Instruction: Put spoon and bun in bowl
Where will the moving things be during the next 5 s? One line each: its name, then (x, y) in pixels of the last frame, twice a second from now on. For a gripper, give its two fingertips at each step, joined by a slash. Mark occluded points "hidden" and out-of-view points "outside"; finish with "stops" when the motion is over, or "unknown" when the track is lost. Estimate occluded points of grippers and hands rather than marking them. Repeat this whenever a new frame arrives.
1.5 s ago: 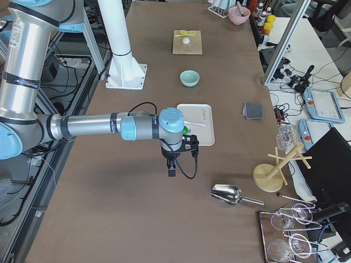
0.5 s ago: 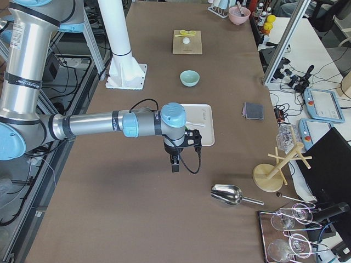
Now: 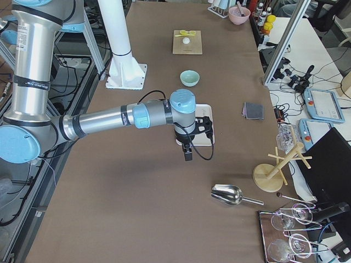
white spoon: hidden hidden (192, 124) (192, 124) (192, 124) (193, 120) (193, 116) (194, 105) (194, 87) (193, 80) (192, 80)
left gripper: (189, 161)/(188, 155) (194, 148)/(194, 143) (200, 135)/(200, 130) (201, 129)/(201, 125) (197, 129)/(197, 125) (197, 124)/(197, 121) (198, 119)/(198, 117) (198, 107)/(198, 106) (196, 89)/(196, 87) (196, 82)/(197, 80) (198, 85)/(198, 83)

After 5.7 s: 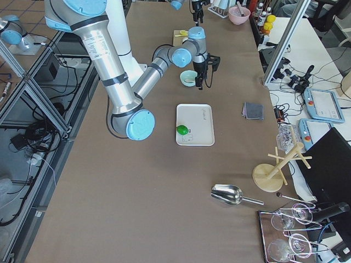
white bun: (186, 41) (186, 41) (186, 41) (186, 41) hidden hidden hidden hidden hidden (185, 78) (185, 78)
left gripper: (201, 90)/(200, 87) (205, 99)/(204, 96) (209, 109)/(208, 105) (211, 116)/(211, 112) (210, 118)/(210, 113) (209, 120)/(209, 115) (208, 121)/(208, 116) (207, 123)/(207, 118) (202, 131)/(202, 126) (194, 144)/(195, 139) (182, 169)/(182, 163)
right gripper: (197, 26)/(202, 23) (192, 32)/(197, 29) (187, 39)/(192, 35) (184, 46)/(189, 42) (186, 54)/(191, 50) (188, 62)/(193, 59) (189, 69)/(194, 66) (189, 70)/(194, 66) (192, 68)/(197, 64) (194, 67)/(199, 62) outside

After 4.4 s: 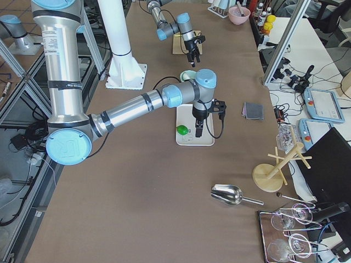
left gripper: (198, 137)/(199, 132) (186, 162)/(186, 156) (174, 185)/(174, 179) (169, 190)/(170, 184) (169, 190)/(170, 184) (169, 191)/(169, 185) (168, 192)/(169, 186) (168, 193)/(169, 186) stops

